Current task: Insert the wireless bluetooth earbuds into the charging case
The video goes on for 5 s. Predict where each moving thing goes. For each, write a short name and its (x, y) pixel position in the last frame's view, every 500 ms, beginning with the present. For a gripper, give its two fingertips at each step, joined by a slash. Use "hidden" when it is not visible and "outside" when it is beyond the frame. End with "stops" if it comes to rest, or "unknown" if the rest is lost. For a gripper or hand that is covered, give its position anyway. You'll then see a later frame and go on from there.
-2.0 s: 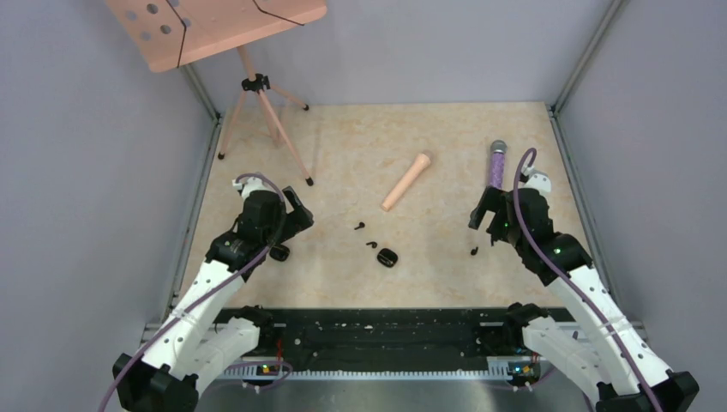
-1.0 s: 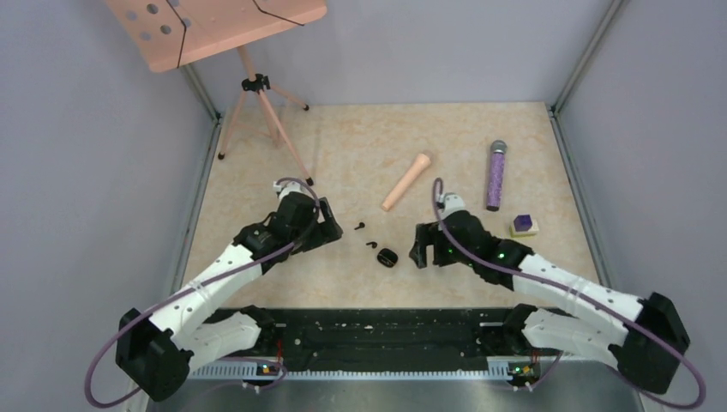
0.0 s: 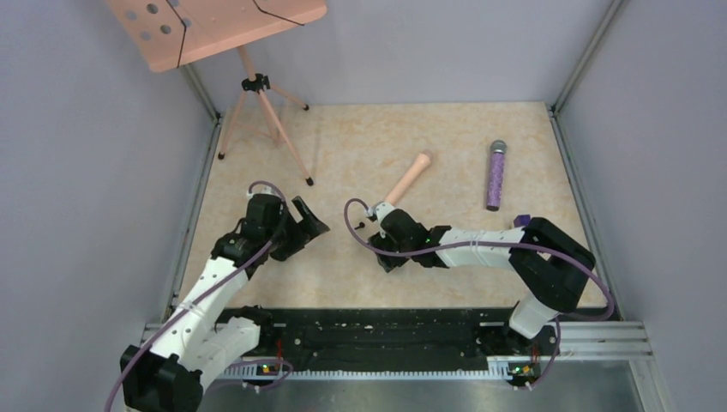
black charging case: hidden hidden hidden hidden (385, 260) (384, 261) (387, 261) (389, 249) (389, 250) (391, 248) (392, 245)
robot's left gripper: (303, 245)/(327, 228) (320, 246)/(343, 230) (334, 255)/(355, 238) (333, 259)/(354, 242) (333, 259)/(353, 241) (333, 259)/(353, 242) (341, 262)/(359, 243) (370, 261)/(381, 246) (381, 255)/(388, 245) (387, 253)/(388, 252) (390, 243)/(392, 241)
robot's right gripper: (379, 262)/(392, 252) (386, 265)/(400, 256) (380, 267)/(395, 255) (376, 271)/(396, 252) (370, 267)/(388, 248) (375, 270)/(387, 257) (385, 271)/(394, 263) (383, 253)/(393, 247) (383, 256)/(392, 250) (377, 257)/(398, 245) (399, 241)/(409, 240)

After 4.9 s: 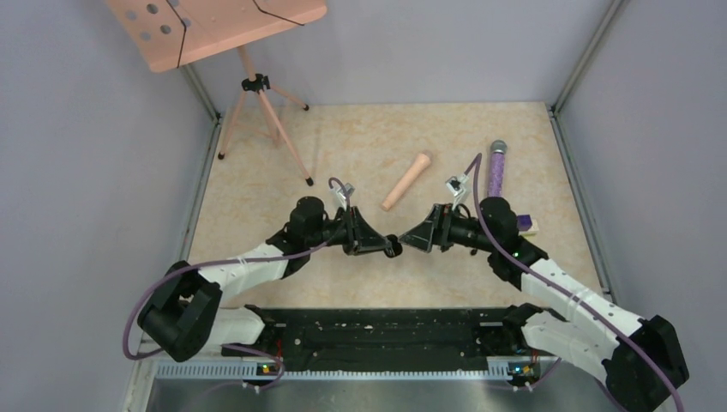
black charging case: (392, 246) (393, 239) (395, 234) (395, 230) stops
robot's left gripper: (389, 246)/(391, 244) (392, 237)/(394, 236) (392, 233)/(393, 232) (378, 232)/(384, 229) (382, 233)/(389, 231) (393, 228)/(395, 227) stops
robot's right gripper: (399, 237)/(411, 234) (397, 236)/(400, 237) (398, 234)/(399, 235) (401, 229)/(401, 230) (400, 228)/(400, 229) (399, 227)/(400, 229) (400, 225)/(401, 227) (400, 226)/(401, 228) (403, 226)/(404, 228) (408, 230)/(411, 234) (396, 216)/(410, 216)

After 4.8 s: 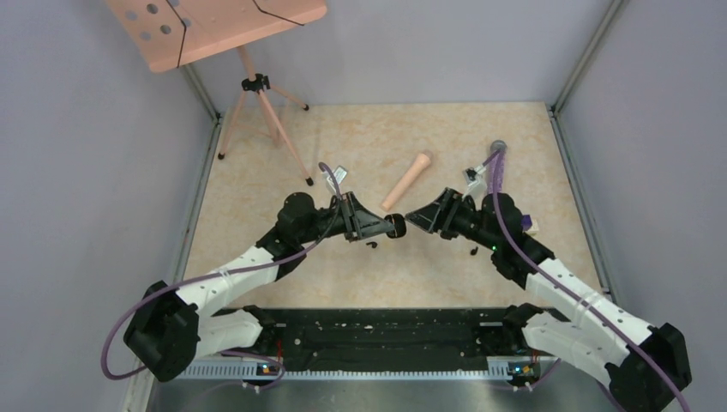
robot's right gripper: (406, 216)/(417, 219) (395, 221)/(410, 221) (395, 223)/(409, 223) (393, 229)/(398, 230) (396, 231)/(401, 232) (396, 227)/(401, 228) (396, 227)/(399, 229) (395, 226)/(398, 227) (395, 226)/(398, 228) (404, 224)/(415, 228) (472, 221)/(495, 231)

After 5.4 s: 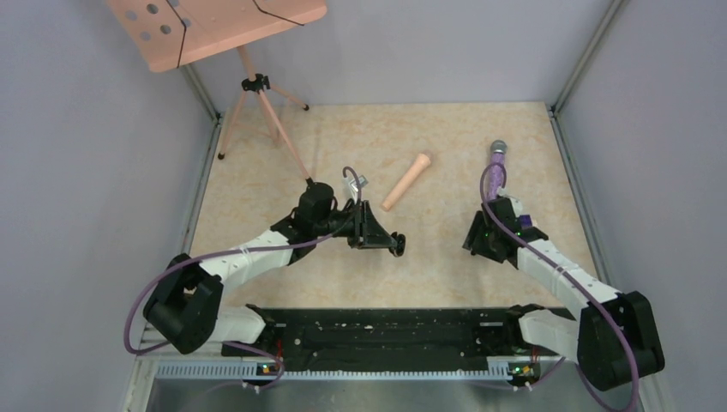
black charging case: (396, 244) (395, 243) (394, 240) (391, 236) (385, 220) (377, 205) (379, 203) (380, 204) (382, 208) stops
black earbud: (474, 250) (456, 248) hidden hidden hidden (433, 242) (430, 247) (428, 250) (428, 250) (426, 250) (419, 248)
robot's left gripper: (393, 244)/(396, 243) (391, 243)/(394, 242) (390, 240)/(394, 238) (388, 238)/(392, 236) (383, 212)/(387, 210) (372, 203)/(376, 202) (372, 206)/(376, 203) (379, 208)/(383, 206) stops
robot's right gripper: (467, 244)/(484, 252) (438, 227)/(452, 234) (451, 241)/(466, 246) (456, 246)/(468, 250) (456, 240)/(460, 241) (432, 244)/(436, 243) (423, 243)/(441, 238) (427, 232)/(441, 237) (428, 248)/(438, 255) (425, 245)/(432, 250) (421, 243)/(427, 246)

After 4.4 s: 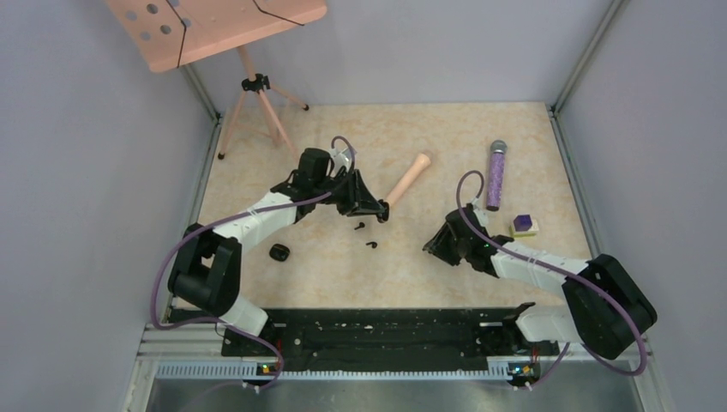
black earbud: (428, 250) (421, 248) (414, 246) (413, 246) (413, 247) (419, 249) (425, 250) stops
robot's right gripper: (426, 246)/(433, 252) (424, 244)/(430, 248) (411, 240)/(419, 243) (408, 239)/(422, 244) (411, 241)/(423, 244) (419, 244)/(426, 246) stops

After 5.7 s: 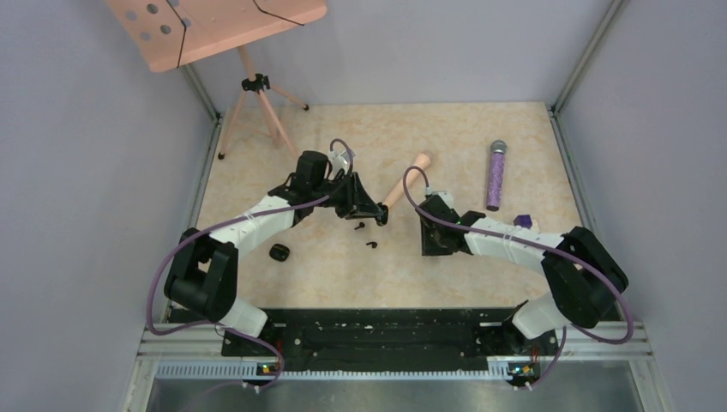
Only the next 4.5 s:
robot's right gripper: (425, 251)/(433, 250) (427, 251)/(429, 251) (426, 245)/(427, 245) (411, 239)/(438, 239) (417, 239)/(433, 239) (409, 253)/(423, 252) (418, 255)/(432, 253) (438, 248)/(452, 247) (422, 246)/(438, 249) (429, 251)/(444, 253)

